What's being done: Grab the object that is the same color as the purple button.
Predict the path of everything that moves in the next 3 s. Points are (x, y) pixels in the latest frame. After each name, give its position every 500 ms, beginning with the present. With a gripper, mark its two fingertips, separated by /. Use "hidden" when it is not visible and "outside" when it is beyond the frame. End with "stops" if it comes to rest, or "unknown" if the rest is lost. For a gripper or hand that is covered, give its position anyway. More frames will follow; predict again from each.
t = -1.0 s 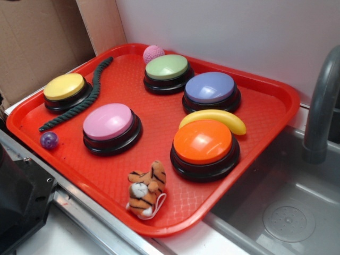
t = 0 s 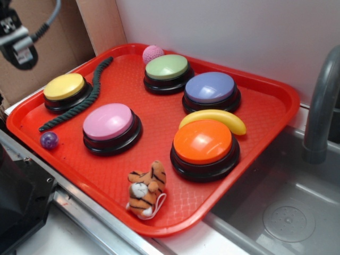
small purple ball: (49, 140) (49, 140) (49, 140) hidden (49, 140) (49, 140) (40, 102)
robot's right gripper: (16, 50)/(33, 63) (33, 93)/(47, 112) (43, 111)/(58, 132) (43, 122)/(58, 144) (47, 132)/(62, 150) (50, 137)/(62, 149) (44, 103)/(59, 111)

